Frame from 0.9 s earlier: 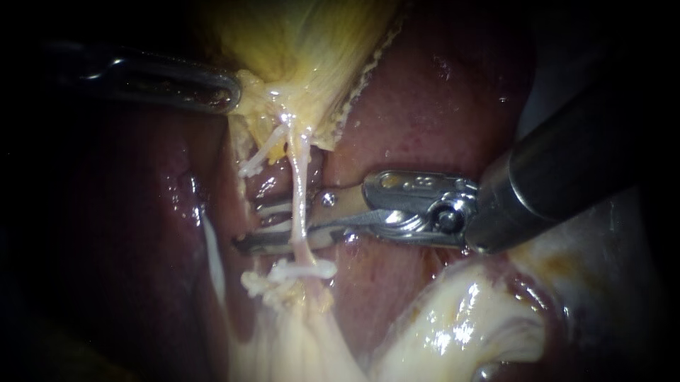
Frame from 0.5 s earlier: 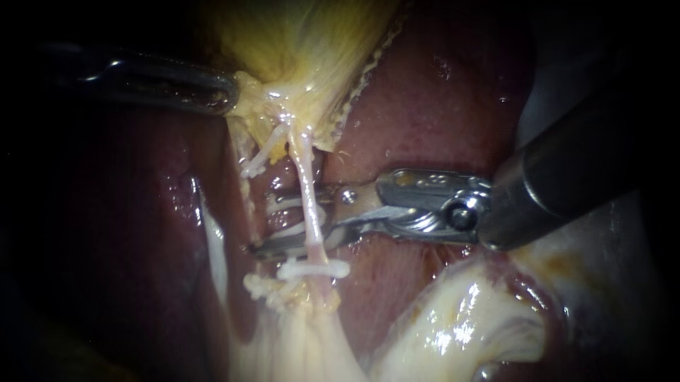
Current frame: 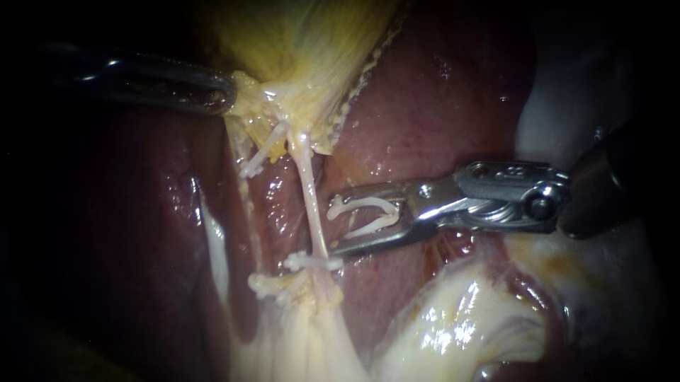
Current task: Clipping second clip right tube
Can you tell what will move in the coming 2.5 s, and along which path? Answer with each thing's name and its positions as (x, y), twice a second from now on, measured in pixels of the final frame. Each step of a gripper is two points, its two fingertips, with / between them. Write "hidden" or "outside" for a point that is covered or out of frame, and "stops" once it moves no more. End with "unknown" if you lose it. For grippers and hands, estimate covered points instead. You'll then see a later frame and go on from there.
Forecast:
white surgical clip: (363, 216) (368, 211) (331, 237) (310, 253) (312, 253) (306, 255)
right gripper: (328, 195)/(323, 255) (337, 192)/(333, 243) (300, 224)/(294, 273) (276, 242)/(269, 288) (277, 250)/(273, 280) (270, 255)/(267, 276)

